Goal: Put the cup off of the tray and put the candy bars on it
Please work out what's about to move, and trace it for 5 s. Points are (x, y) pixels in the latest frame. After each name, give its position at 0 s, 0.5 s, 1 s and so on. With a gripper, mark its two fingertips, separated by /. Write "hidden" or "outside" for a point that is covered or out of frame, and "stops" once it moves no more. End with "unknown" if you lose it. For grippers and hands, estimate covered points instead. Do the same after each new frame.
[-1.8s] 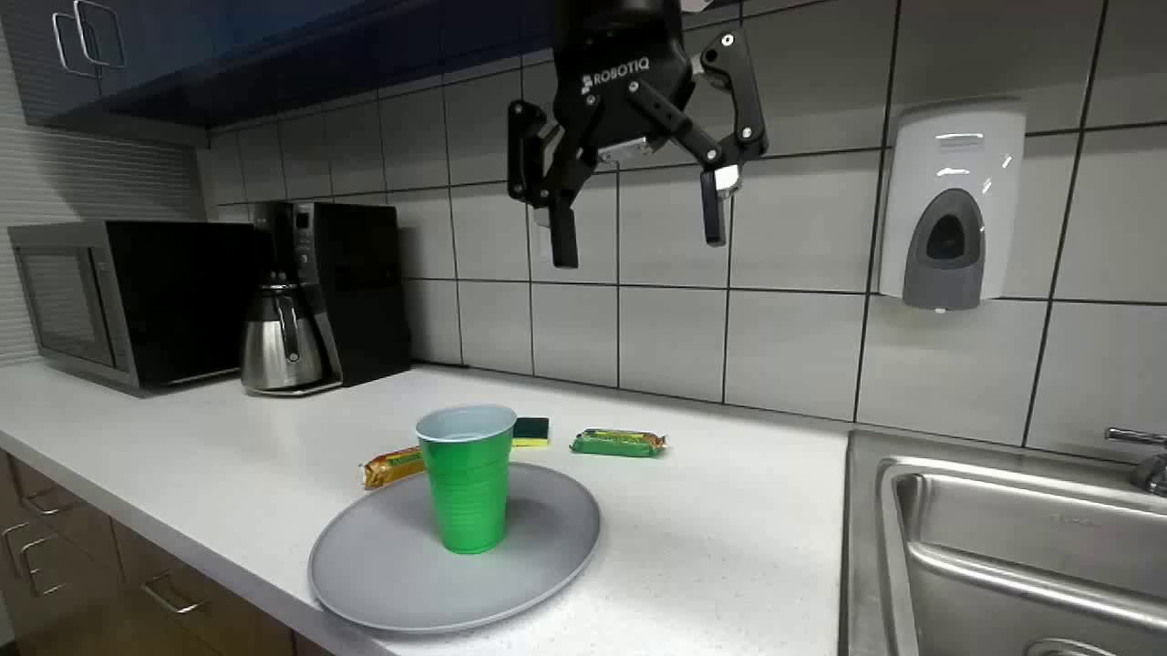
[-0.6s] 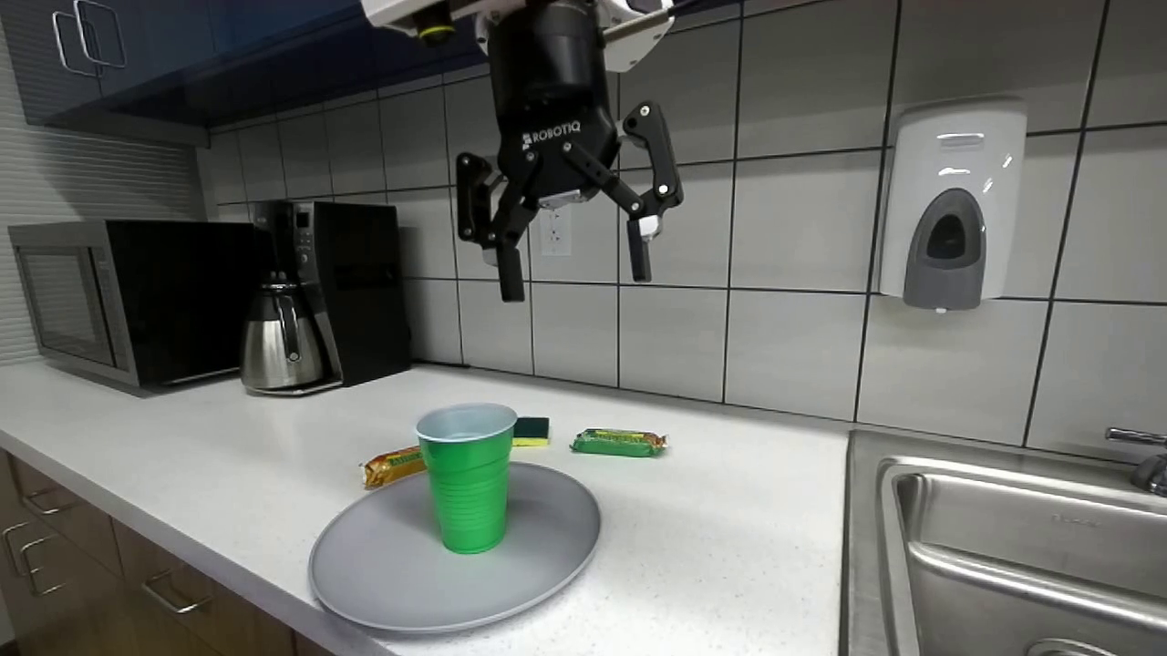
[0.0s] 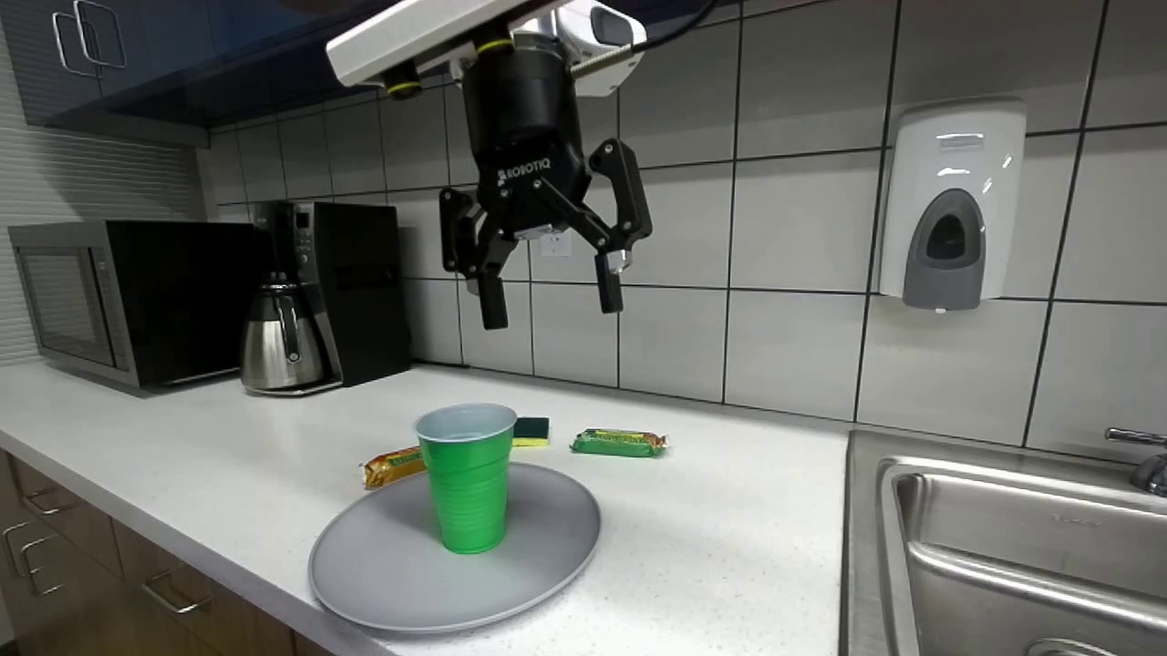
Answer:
gripper: (612, 310)/(501, 327) (598, 309)/(494, 325) (587, 314)/(484, 329) (566, 318)/(462, 331) (558, 321)/(454, 333) (557, 322)/(454, 333) (555, 321)/(453, 333) (530, 323)/(432, 335) (521, 365)/(427, 368) (534, 390)/(444, 391) (537, 417)/(449, 416)

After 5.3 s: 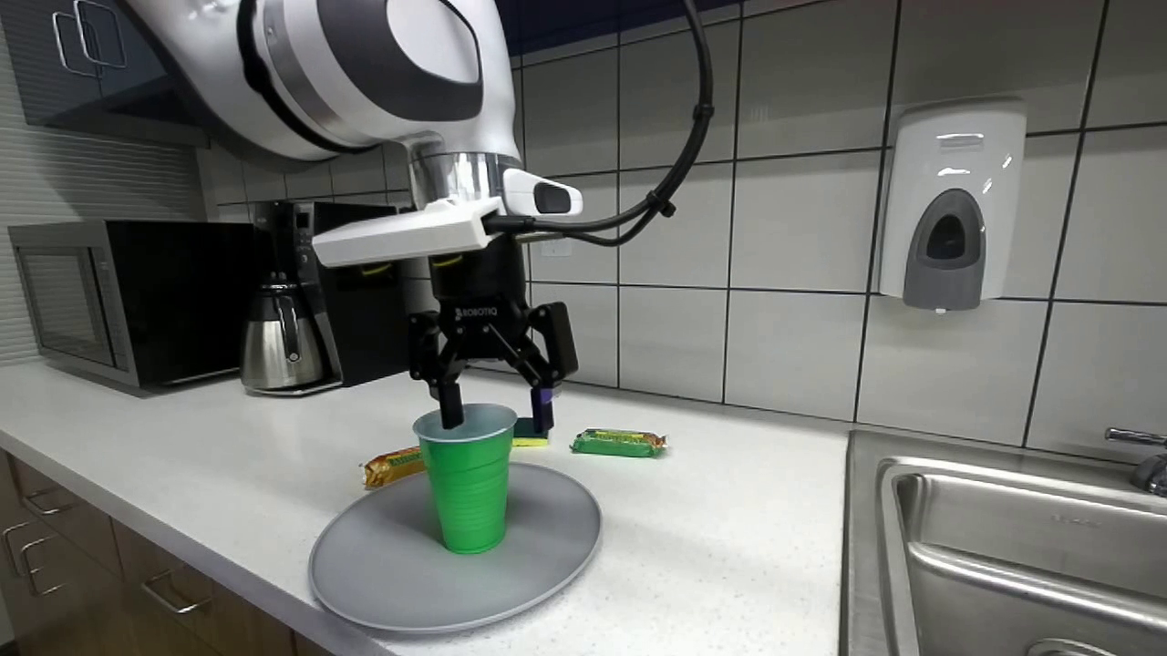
green plastic cup: (469, 479) (469, 479) (469, 479) (464, 475) (457, 467) (465, 421) (509, 403) (565, 401) (627, 417) (675, 445) (702, 482)
gripper: (542, 428)/(455, 426) (542, 441)/(458, 436) (533, 448)/(469, 442) (508, 454)/(493, 452) (495, 445)/(491, 445) (500, 396)/(496, 396) (540, 371)/(536, 371) (616, 384)/(611, 383) (684, 396)/(678, 395) (741, 429)/(734, 427) (766, 466)/(760, 465)

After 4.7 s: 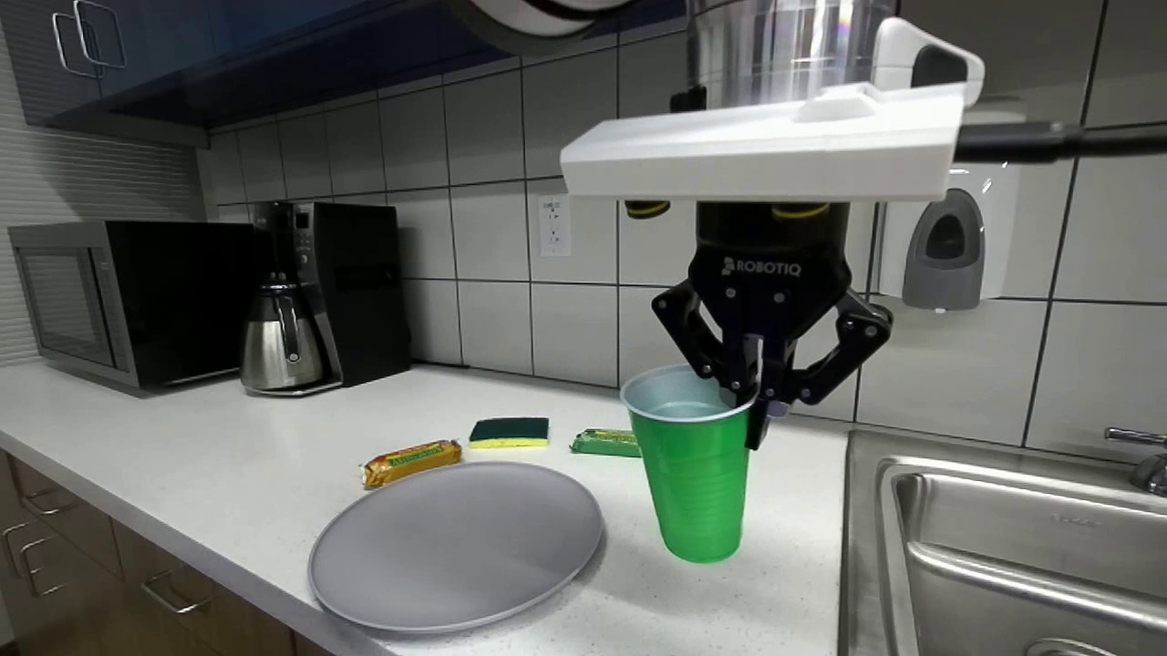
green plastic cup: (693, 461) (710, 500) (724, 520) (738, 539) (751, 558) stops
gripper: (757, 446)/(750, 444) (774, 486)/(767, 485) (781, 522)/(774, 520) (820, 549)/(763, 532) (894, 532)/(751, 494) (889, 444)/(745, 421) (820, 378)/(699, 365) (730, 363)/(636, 353) (656, 362)/(584, 350) (622, 361)/(560, 349) (623, 363)/(561, 350)

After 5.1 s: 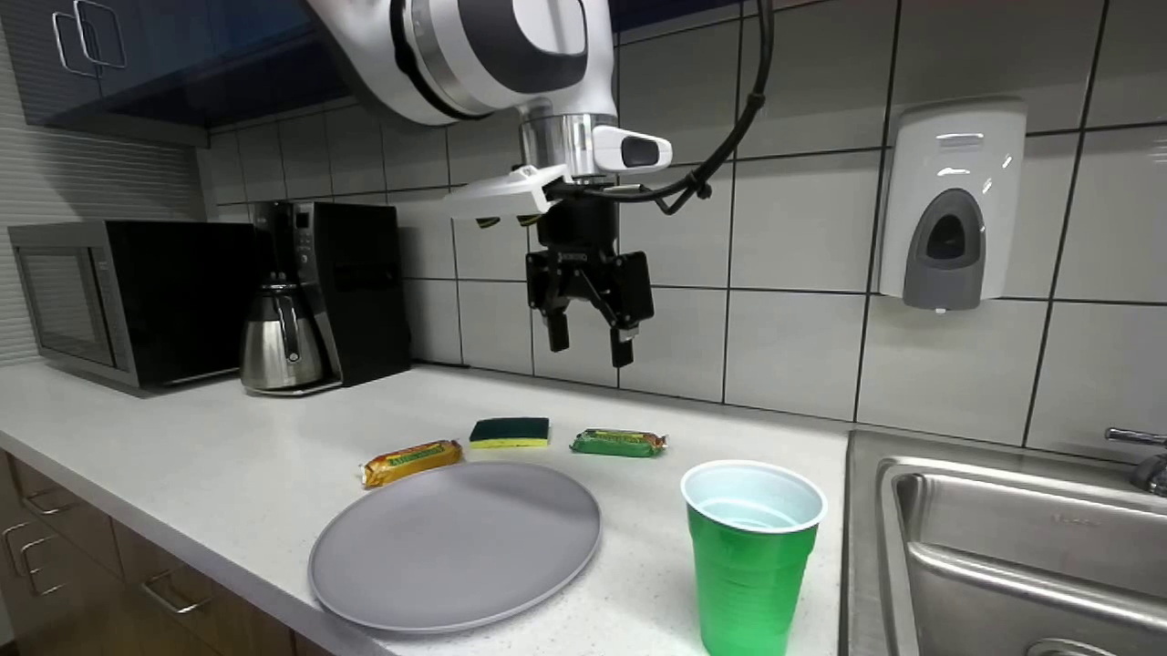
gripper: (623, 364)/(561, 352) (632, 367)/(580, 354) (639, 371)/(598, 359) (641, 379)/(611, 365) (637, 387)/(616, 370) (630, 394)/(616, 374) (624, 402)/(614, 382) (624, 413)/(615, 393) (624, 426)/(617, 406) (622, 432)/(616, 411) (620, 435)/(615, 414)

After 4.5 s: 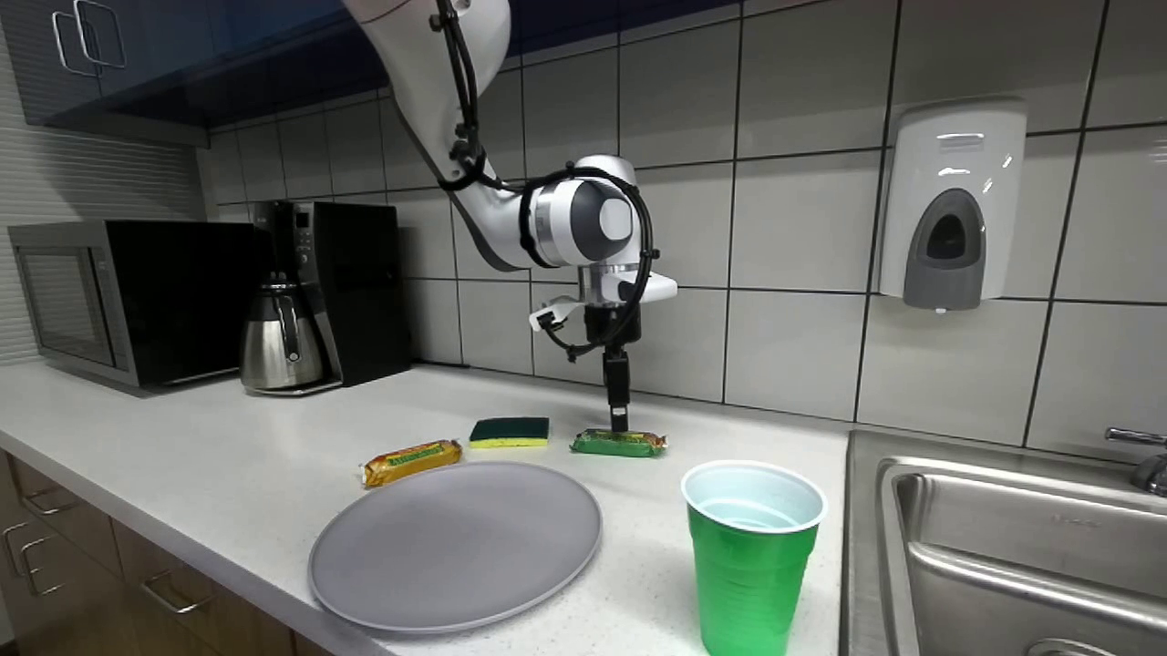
green candy bar: (618, 443) (618, 443) (618, 443) (618, 442) (618, 441) (615, 424) (584, 418) (548, 433) (524, 451) (513, 470) (501, 489)
gripper: (622, 432)/(616, 411) (619, 436)/(614, 415) (613, 452)/(610, 430) (614, 453)/(611, 435) (615, 451)/(613, 442) (612, 433)/(610, 423) (584, 424)/(582, 415) (543, 439)/(543, 430) (509, 461)/(510, 451) (495, 482)/(497, 471) (496, 485)/(498, 466)

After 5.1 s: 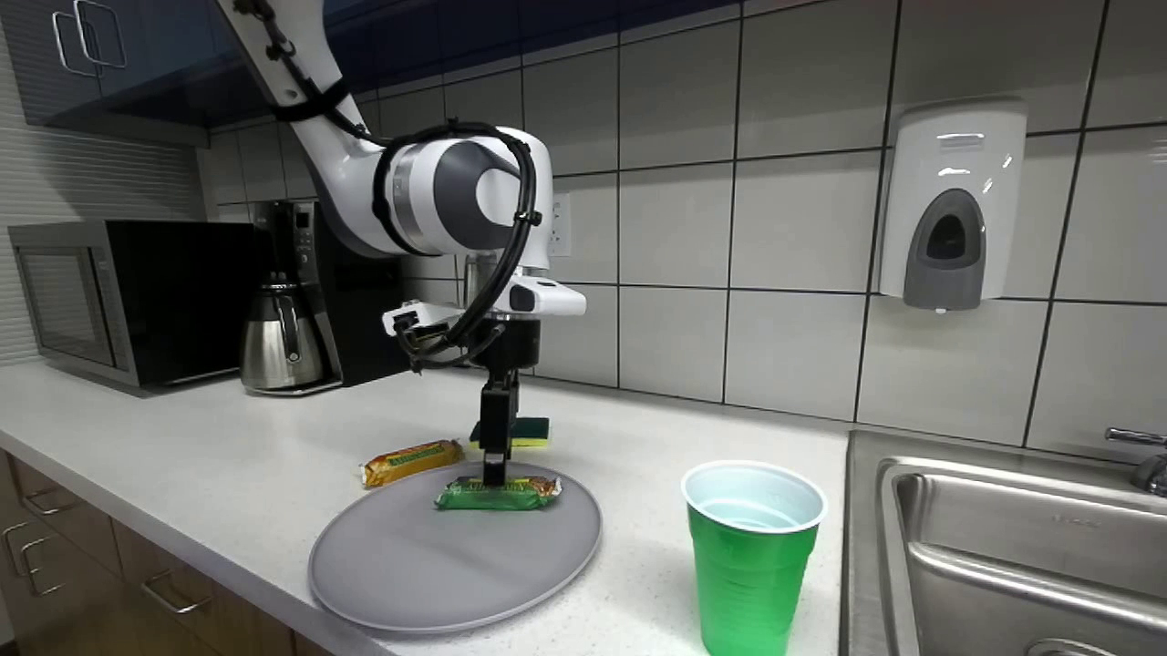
gripper: (496, 484)/(499, 461) (492, 472)/(492, 447) (469, 450)/(463, 427) (464, 434)/(446, 414) (455, 439)/(428, 420) (447, 448)/(419, 429) (448, 454)/(419, 435) (448, 456)/(418, 435) (448, 457)/(418, 436) (442, 462)/(422, 445) (441, 457)/(428, 447)

